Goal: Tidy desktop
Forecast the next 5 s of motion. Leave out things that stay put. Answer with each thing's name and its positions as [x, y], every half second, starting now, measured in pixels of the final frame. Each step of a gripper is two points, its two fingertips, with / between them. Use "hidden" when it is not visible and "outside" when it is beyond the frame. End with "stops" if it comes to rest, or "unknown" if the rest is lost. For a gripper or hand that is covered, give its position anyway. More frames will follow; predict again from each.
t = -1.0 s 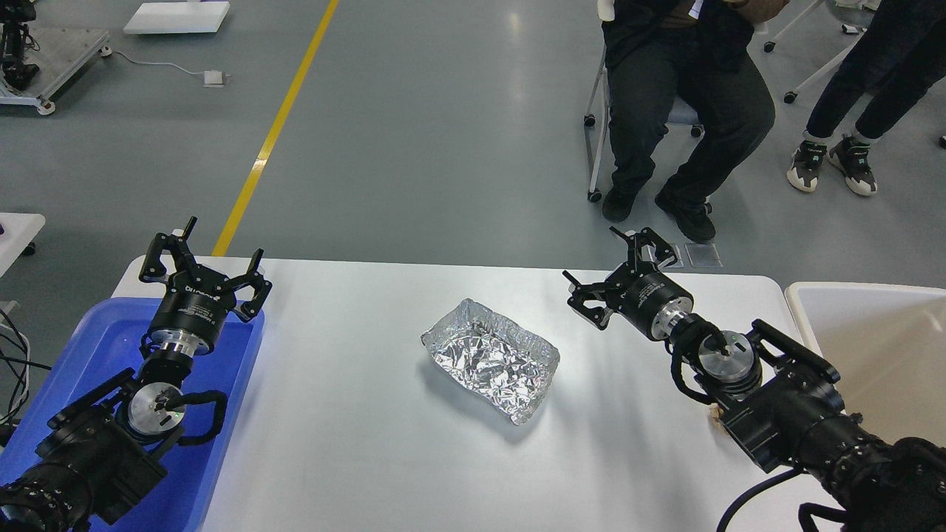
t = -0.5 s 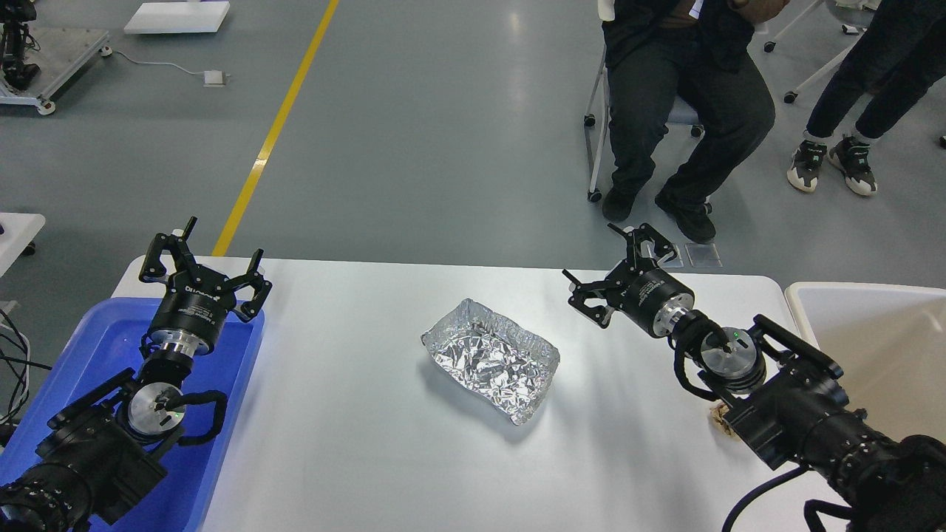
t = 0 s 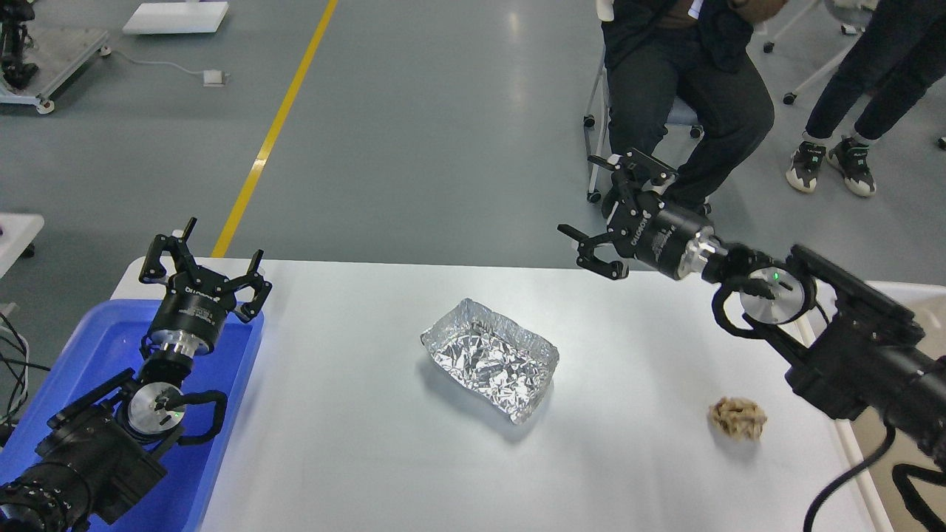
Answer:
aluminum foil tray: [491, 359] [491, 359] [491, 359] [491, 359] [491, 359] [490, 359] [482, 359] [475, 377] [491, 323] [583, 281] [715, 259]
robot's right gripper: [606, 162]/[573, 220] [502, 226]/[524, 277] [531, 316]/[576, 330] [527, 338]/[573, 348] [524, 354]/[570, 364] [511, 360]/[545, 369] [519, 371]/[523, 372] [529, 382]/[529, 382] [536, 336]/[536, 336] [582, 256]/[582, 256] [687, 202]/[687, 202]

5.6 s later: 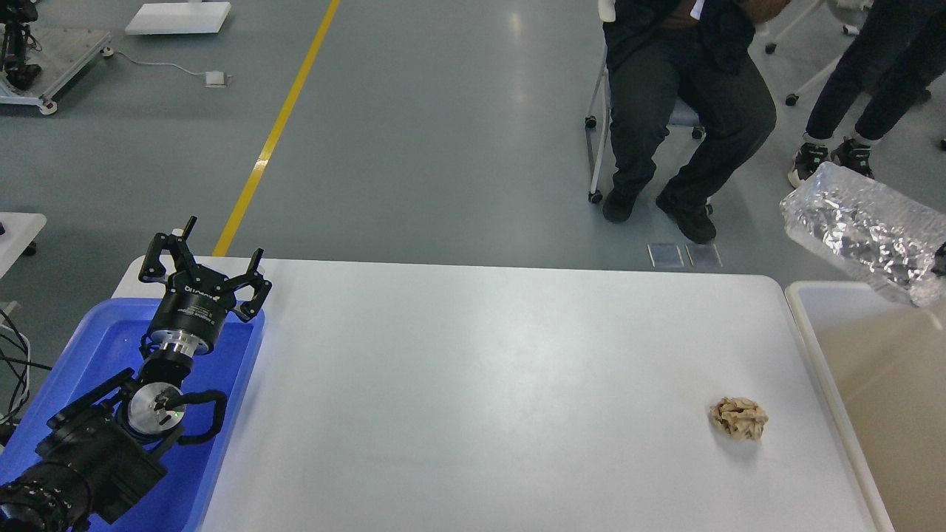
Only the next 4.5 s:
aluminum foil tray: [866, 233] [945, 307] [944, 369] [942, 405] hidden hidden hidden hidden hidden hidden
robot's right gripper: [945, 254]/[945, 254] outside outside outside outside [910, 270]/[890, 325] [837, 169]/[787, 220] [764, 139]/[710, 188] [719, 141]/[665, 186] [699, 189]/[648, 226]

